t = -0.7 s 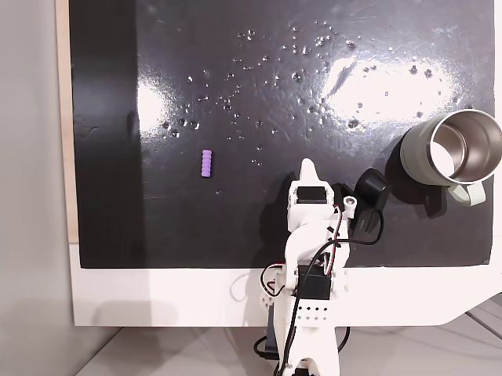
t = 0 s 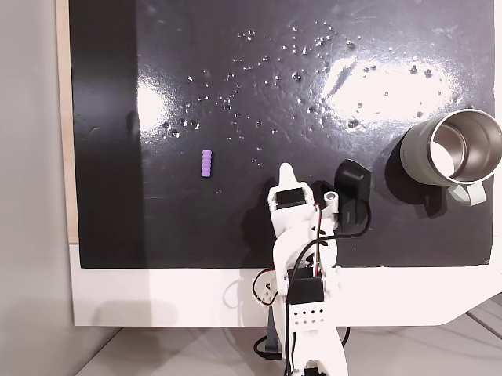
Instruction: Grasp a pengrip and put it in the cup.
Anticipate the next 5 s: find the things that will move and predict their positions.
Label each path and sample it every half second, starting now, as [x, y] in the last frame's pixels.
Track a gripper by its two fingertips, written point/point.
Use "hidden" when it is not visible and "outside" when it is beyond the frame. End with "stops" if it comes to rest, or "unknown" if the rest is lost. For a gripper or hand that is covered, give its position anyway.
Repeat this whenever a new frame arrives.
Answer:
purple pen grip: [206, 163] hidden hidden hidden hidden hidden hidden hidden hidden hidden [436, 183]
gripper: [288, 171]/[288, 170] [232, 198]/[232, 198] [207, 219]/[207, 219] [189, 199]/[169, 193] [213, 174]/[181, 163] [228, 166]/[203, 157] [228, 166]/[211, 160] [220, 166]/[219, 166] [252, 120]/[252, 120] [351, 90]/[351, 89] [409, 155]/[409, 154]

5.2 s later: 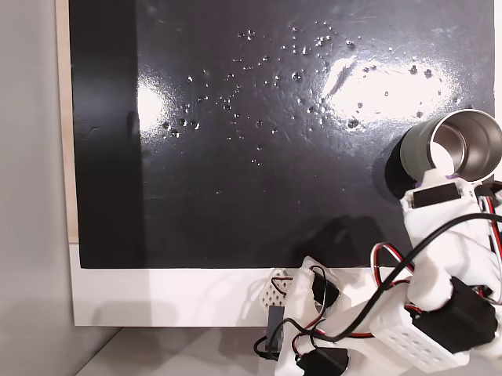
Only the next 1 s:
purple pen grip: [436, 183] [499, 189] hidden
gripper: [437, 184]/[436, 184] outside [498, 169]/[498, 168]

